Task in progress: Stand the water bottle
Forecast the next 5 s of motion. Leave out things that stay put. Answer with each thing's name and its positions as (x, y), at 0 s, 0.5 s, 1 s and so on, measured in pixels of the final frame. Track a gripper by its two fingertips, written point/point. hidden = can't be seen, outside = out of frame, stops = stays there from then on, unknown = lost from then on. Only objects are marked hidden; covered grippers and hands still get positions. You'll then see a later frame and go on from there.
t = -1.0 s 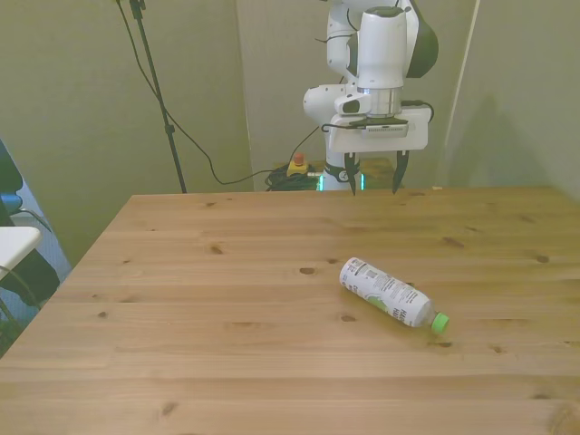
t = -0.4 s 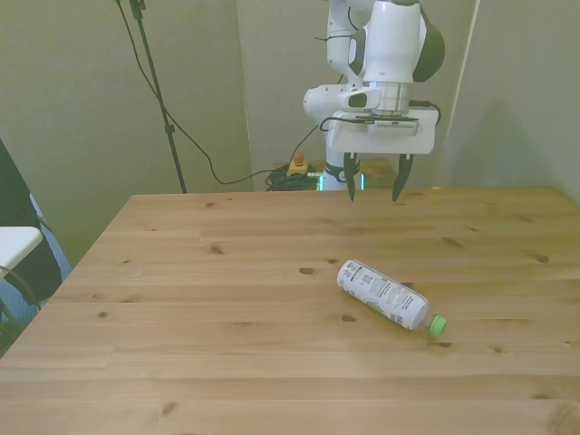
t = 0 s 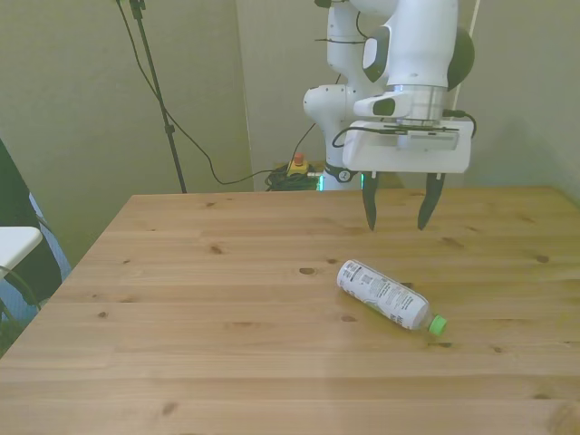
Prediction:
white bottle with green cap: (388, 295) (388, 295) (388, 295) (388, 295) (388, 295) (388, 295) (389, 293) (403, 287) (400, 287) (392, 289) (383, 290)
gripper: (375, 224)/(419, 224) (406, 254)/(449, 250) (420, 300)/(460, 290) (419, 332)/(458, 318) (416, 336)/(454, 321) (418, 338)/(451, 325) (423, 334)/(437, 329) (425, 329)/(438, 325) (431, 303)/(448, 306) (422, 263)/(439, 270) (402, 270)/(420, 278)

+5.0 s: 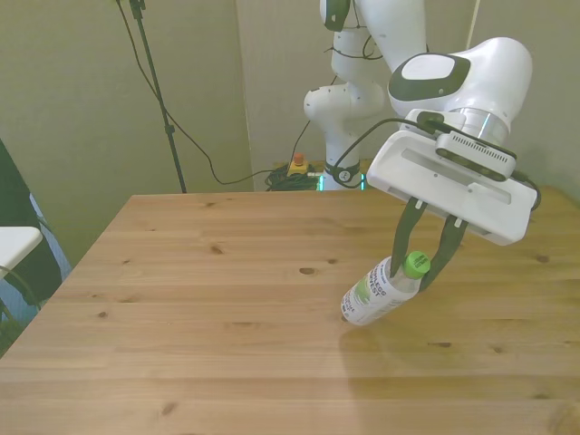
white bottle with green cap: (383, 290) (404, 296) (425, 302) (449, 321) (476, 347) (477, 356) (474, 355) (469, 355) stops
gripper: (402, 270)/(420, 278) (419, 269)/(439, 277) (447, 261)/(468, 267) (477, 277)/(501, 281) (498, 306)/(523, 309) (496, 316)/(520, 319) (489, 316)/(524, 321) (464, 309)/(535, 319) (446, 263)/(518, 268) (431, 237)/(488, 236) (437, 213)/(486, 208)

